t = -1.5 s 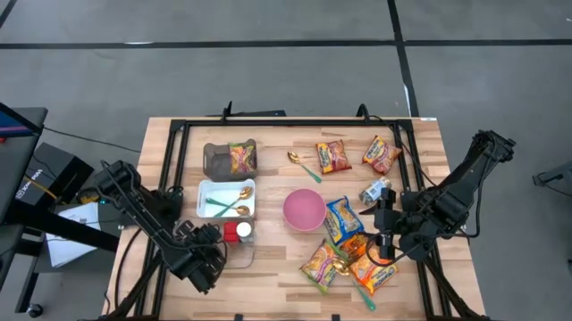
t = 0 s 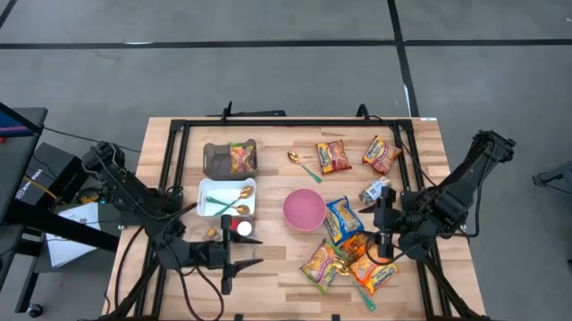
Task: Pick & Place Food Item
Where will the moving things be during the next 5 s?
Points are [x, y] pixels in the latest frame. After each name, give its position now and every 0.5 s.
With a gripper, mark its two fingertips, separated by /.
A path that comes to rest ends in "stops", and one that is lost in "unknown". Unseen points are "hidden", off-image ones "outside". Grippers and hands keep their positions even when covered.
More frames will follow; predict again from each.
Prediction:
robot's left gripper: [263, 244]/[263, 260] [263, 245]/[263, 260] [263, 245]/[263, 260] [264, 229]/[266, 242] [276, 196]/[278, 210] [282, 190]/[283, 204] stops
robot's right gripper: [357, 230]/[358, 212] [356, 230]/[357, 213] [351, 246]/[354, 230] [347, 257]/[354, 244] [350, 281]/[358, 269] [348, 287]/[356, 276] [345, 283]/[352, 274] [346, 281]/[350, 274] [347, 282]/[351, 276] stops

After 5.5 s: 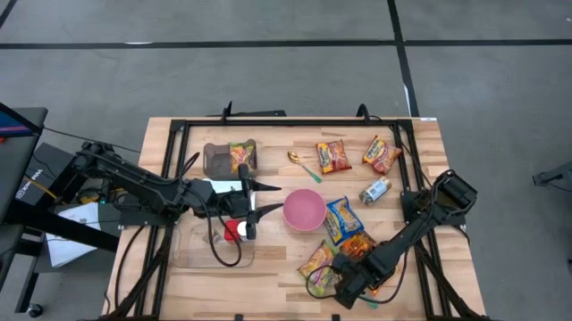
gold spoon with green handle: [357, 287] [353, 294] [345, 290] [338, 283] [328, 271] [324, 273] [320, 273] [316, 268] stops
robot's left gripper: [282, 189]/[284, 203] [282, 190]/[284, 204] [286, 220]/[282, 234] [300, 241]/[296, 254] [310, 251]/[304, 264] [309, 257]/[302, 270] [307, 261]/[300, 273] [307, 260]/[300, 273] [308, 262]/[302, 275] [307, 265]/[304, 270] [306, 267]/[306, 267]
robot's right gripper: [348, 286]/[348, 285] [348, 289]/[348, 288] [334, 279]/[334, 279] [326, 269]/[326, 269] [316, 260]/[316, 260] [314, 258]/[314, 258] [306, 260]/[306, 260] [304, 252]/[304, 252] stops

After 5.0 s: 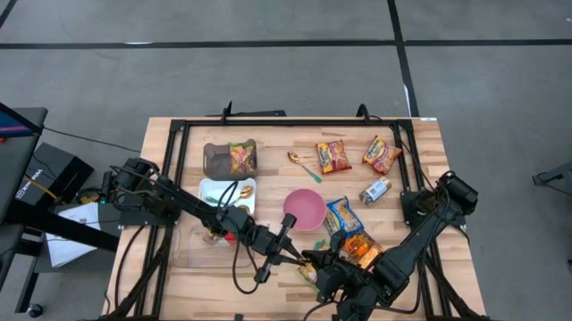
gold spoon with green handle: [314, 264] [307, 255] [300, 247] [268, 210] [245, 195] [235, 193] [231, 198] stops
robot's left gripper: [306, 267]/[306, 267] [305, 267]/[305, 268] [305, 259]/[305, 259] [282, 214]/[282, 214] [257, 193]/[257, 193] [250, 190]/[250, 190] [247, 193]/[247, 193] [244, 195]/[244, 195] [244, 194]/[246, 198] [245, 194]/[247, 200] [260, 209]/[256, 218]
robot's right gripper: [302, 251]/[302, 250] [302, 260]/[306, 244] [322, 263]/[329, 240] [335, 265]/[342, 241] [335, 263]/[342, 239] [335, 263]/[342, 239] [336, 264]/[343, 240] [336, 264]/[343, 240] [336, 264]/[343, 240] [336, 263]/[343, 239] [346, 241]/[356, 220]

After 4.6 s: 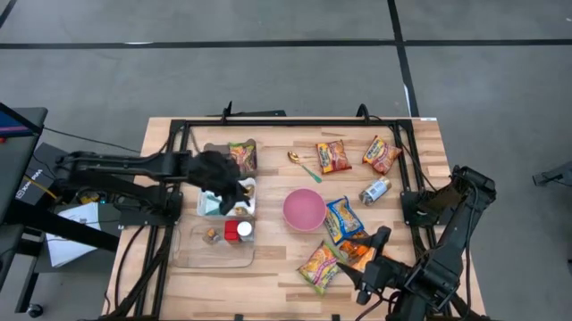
blue noodle packet: [342, 220] [342, 220] [342, 220] [342, 220] [342, 220] [341, 219] [340, 218] [340, 216] [338, 213] [336, 210] [335, 208]
robot's left gripper: [249, 193]/[250, 199] [259, 222]/[254, 233] [264, 260]/[261, 270] [263, 257]/[260, 267] [263, 257]/[260, 267] [263, 257]/[260, 267] [264, 257]/[260, 267] [264, 256]/[261, 266] [300, 223]/[299, 231] [336, 225]/[336, 233] [338, 208]/[338, 216]
robot's right gripper: [337, 261]/[344, 238] [346, 240]/[356, 220] [350, 235]/[361, 217] [349, 217]/[359, 202] [347, 219]/[354, 203] [346, 226]/[352, 210] [351, 223]/[353, 218] [355, 216]/[355, 216] [345, 215]/[345, 215] [343, 213]/[343, 213] [343, 211]/[343, 211]

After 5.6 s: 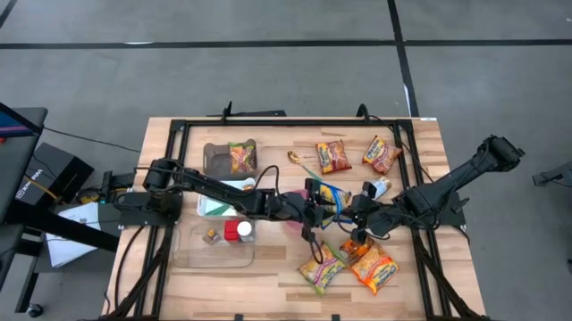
blue noodle packet: [335, 205] [333, 204] [333, 204] [333, 205] [334, 205] [330, 200] [300, 184] [270, 168] [244, 155] [235, 157] [226, 158]
robot's left gripper: [335, 203]/[334, 211] [334, 202]/[334, 210] [335, 206]/[334, 211] [335, 211]/[335, 211] [333, 208]/[333, 208] [330, 197]/[330, 197] [315, 181]/[315, 181] [268, 151]/[268, 151] [239, 148]/[239, 148] [227, 148]/[227, 148] [221, 156]/[221, 156]
robot's right gripper: [339, 211]/[339, 211] [336, 213]/[336, 212] [335, 213]/[335, 213] [335, 216]/[335, 215] [334, 219]/[337, 207] [336, 222]/[339, 205] [350, 229]/[351, 210] stops

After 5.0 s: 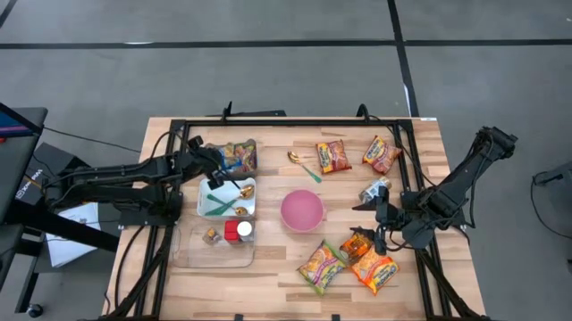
robot's left gripper: [221, 156]/[221, 156] [216, 157]/[216, 157] [221, 161]/[221, 161] [221, 160]/[221, 161] [220, 152]/[223, 158] [226, 161]/[227, 162] [228, 163]/[228, 163] [238, 155]/[238, 155] [246, 163]/[246, 163] [242, 168]/[242, 168] [248, 163]/[248, 163]

